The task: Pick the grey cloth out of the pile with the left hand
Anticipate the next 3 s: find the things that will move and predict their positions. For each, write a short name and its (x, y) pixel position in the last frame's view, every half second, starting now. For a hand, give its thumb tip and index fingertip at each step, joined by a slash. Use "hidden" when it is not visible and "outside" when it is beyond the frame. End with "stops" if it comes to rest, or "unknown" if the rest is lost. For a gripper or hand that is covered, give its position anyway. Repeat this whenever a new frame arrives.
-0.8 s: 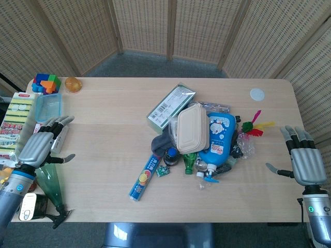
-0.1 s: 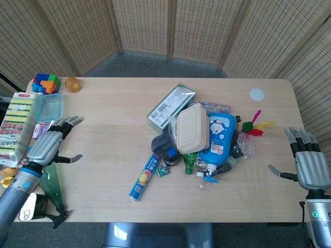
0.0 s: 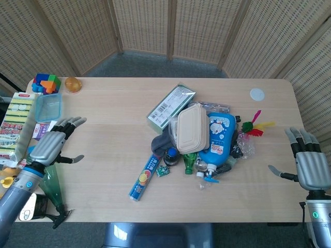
grey cloth: (163, 141) (163, 141) (163, 141) (163, 141) (163, 141) (160, 139) (154, 134)
long blue box: (145, 177) (145, 177) (145, 177) (145, 177) (145, 177) (144, 174) (137, 169)
left robot hand: (84, 156)/(86, 119) (100, 157)/(109, 124) (127, 157)/(139, 128) (141, 156)/(153, 131) (151, 154)/(161, 135) (150, 148)/(156, 133) (143, 141)/(148, 125)
right robot hand: (268, 165)/(286, 129) (269, 168)/(287, 132) (275, 171)/(295, 134) (279, 172)/(300, 135) (283, 173)/(306, 136) (284, 173)/(306, 136) (279, 172)/(301, 135)

